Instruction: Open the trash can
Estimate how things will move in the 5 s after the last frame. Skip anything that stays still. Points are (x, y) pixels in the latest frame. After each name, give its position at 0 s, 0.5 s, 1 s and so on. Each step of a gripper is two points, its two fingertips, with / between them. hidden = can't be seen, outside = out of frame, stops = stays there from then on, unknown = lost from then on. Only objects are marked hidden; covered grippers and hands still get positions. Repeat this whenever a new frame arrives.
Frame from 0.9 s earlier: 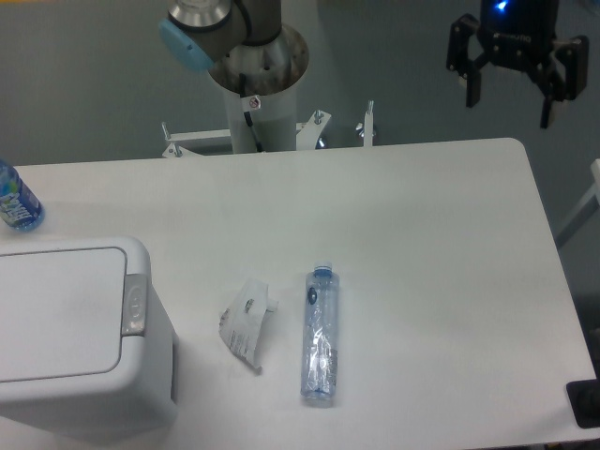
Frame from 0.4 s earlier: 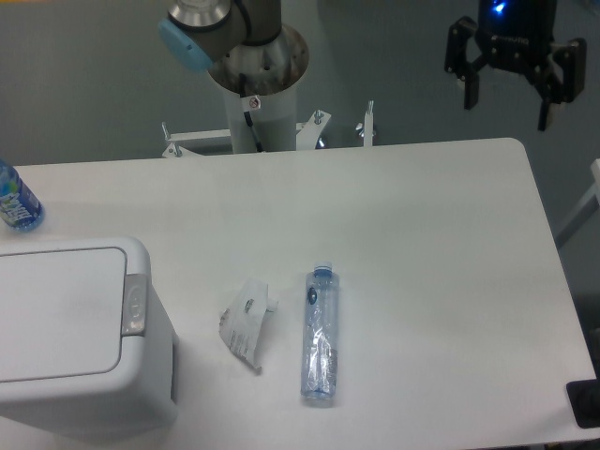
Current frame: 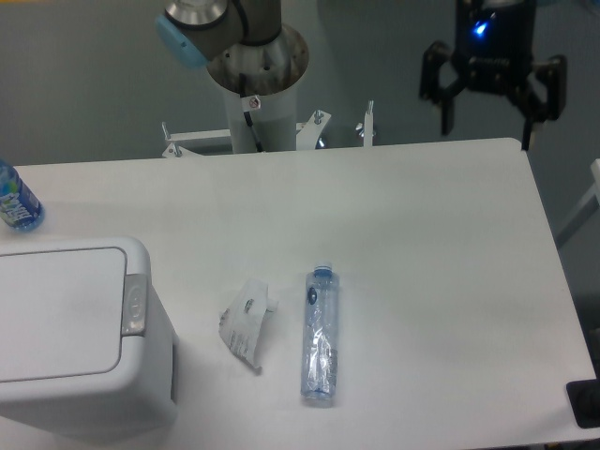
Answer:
white trash can lid: (58, 315) (58, 315) (58, 315) (58, 315) (58, 315) (58, 315) (58, 315) (55, 312) (44, 304) hidden hidden
gripper: (524, 155)/(448, 140) (450, 216)/(367, 217) (318, 273)/(239, 268) (242, 309)/(163, 299) (210, 319)/(133, 307) (206, 326)/(130, 313) (207, 328)/(131, 315) (213, 329)/(137, 317) (214, 330)/(138, 318) (214, 331)/(138, 319) (226, 331)/(143, 319)

